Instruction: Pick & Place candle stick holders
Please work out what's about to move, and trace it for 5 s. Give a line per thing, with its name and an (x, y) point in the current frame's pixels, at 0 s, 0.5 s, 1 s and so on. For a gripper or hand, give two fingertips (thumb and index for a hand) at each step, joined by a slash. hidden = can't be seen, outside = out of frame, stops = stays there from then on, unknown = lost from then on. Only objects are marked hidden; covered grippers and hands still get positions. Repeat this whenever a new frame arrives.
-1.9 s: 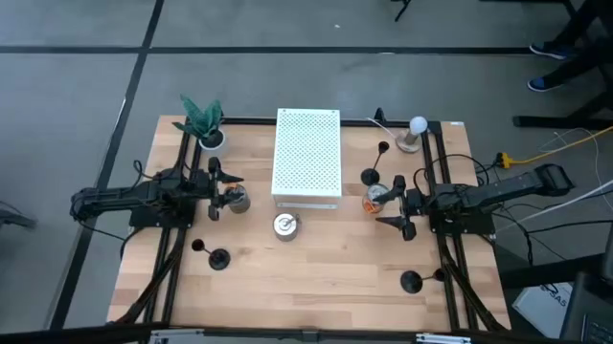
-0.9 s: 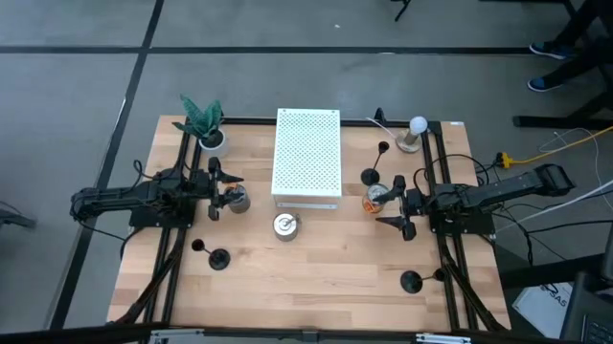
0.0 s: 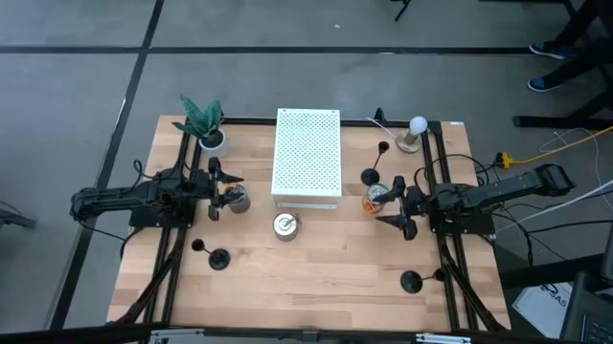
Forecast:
robot's right gripper: (376, 217)/(373, 200) (376, 215)/(373, 197) (369, 193)/(374, 176) (379, 173)/(391, 160) (385, 168)/(398, 155) (385, 167)/(399, 155) (387, 163)/(402, 153) (385, 162)/(401, 153) (380, 166)/(395, 156) (373, 164)/(388, 154) (371, 158)/(384, 149)

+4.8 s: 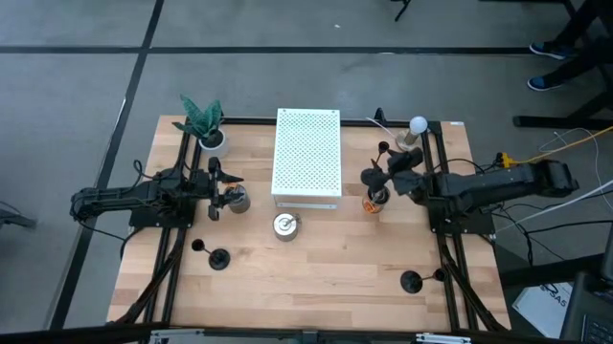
black candlestick holder: (375, 164) (375, 164) (374, 164) (370, 157) (364, 139) (353, 113) (340, 106) (332, 101) stops
robot's right gripper: (372, 159)/(386, 150) (372, 157)/(379, 152) (374, 155)/(375, 155) (369, 149)/(369, 149) (363, 131)/(364, 130) (350, 105)/(351, 104) (328, 87)/(328, 86) (323, 84)/(323, 84) (325, 92)/(326, 91) (328, 89)/(331, 87) (325, 87)/(326, 87)

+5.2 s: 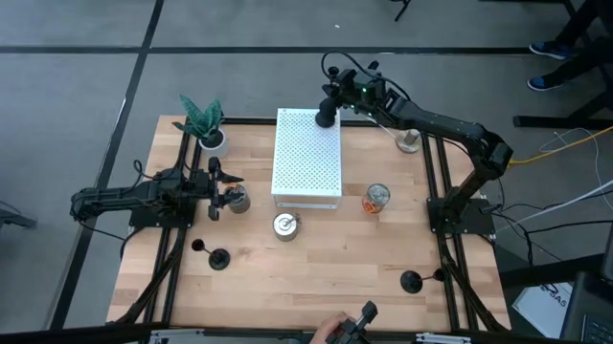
human hand: (339, 323)/(355, 320) (338, 323)/(355, 315) (338, 324)/(351, 310) (340, 322)/(350, 304) (339, 329)/(350, 315) (340, 333)/(351, 320) (341, 333)/(354, 315) (345, 334)/(359, 316) (349, 336)/(361, 321) outside outside
robot's right gripper: (323, 87)/(324, 86) (323, 87)/(325, 85) (322, 88)/(326, 85) (325, 87)/(329, 84) (323, 93)/(327, 90) (322, 95)/(325, 92) (322, 100)/(325, 96) (323, 103)/(330, 96) (320, 116)/(335, 101) (322, 136)/(338, 117) (335, 174)/(343, 151)

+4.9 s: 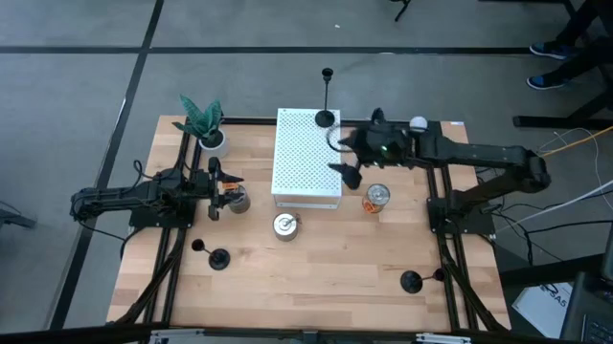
black candlestick holder: (422, 279) (422, 279) (422, 279) (422, 279) (422, 279) (422, 279) (421, 279) (416, 276) (403, 268) (385, 259) (368, 254)
robot's right gripper: (329, 166)/(339, 143) (363, 205)/(364, 179) (385, 234)/(377, 208) (419, 267)/(397, 244) (443, 279)/(415, 260) (446, 284)/(419, 264) (445, 286)/(419, 266) (424, 282)/(405, 260) (393, 250)/(388, 225) (388, 257)/(384, 231) (379, 246)/(379, 223)

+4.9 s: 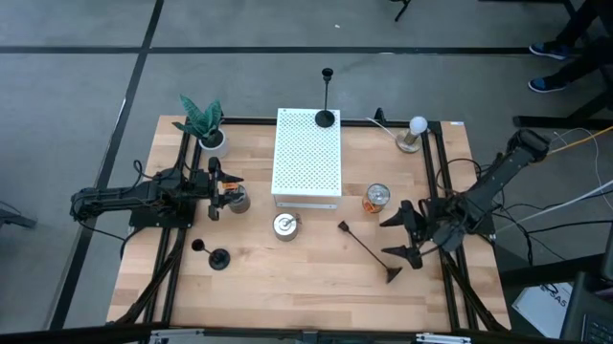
black candlestick holder: (371, 252) (358, 263) (348, 268) (341, 271) (334, 274) (318, 276) (303, 278) (295, 278) (288, 278) stops
robot's right gripper: (382, 249)/(380, 225) (363, 226)/(367, 212) (350, 230)/(358, 221) (336, 240)/(348, 228) (326, 241)/(340, 234) (324, 237)/(338, 231) (320, 238)/(335, 233) (319, 233)/(333, 227) (316, 228)/(329, 222) (311, 228)/(322, 221) (310, 232)/(321, 232)

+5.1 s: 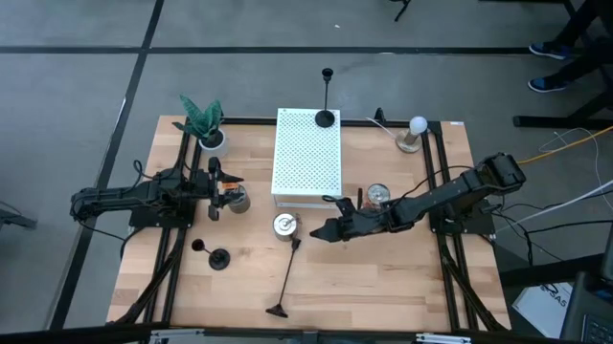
robot's right gripper: (310, 233)/(321, 233) (311, 248)/(321, 245) (280, 255)/(291, 255) (274, 259)/(286, 257) (275, 267)/(287, 264) (276, 262)/(289, 263) (276, 265)/(291, 271) (279, 264)/(293, 271) (287, 264)/(290, 266) stops

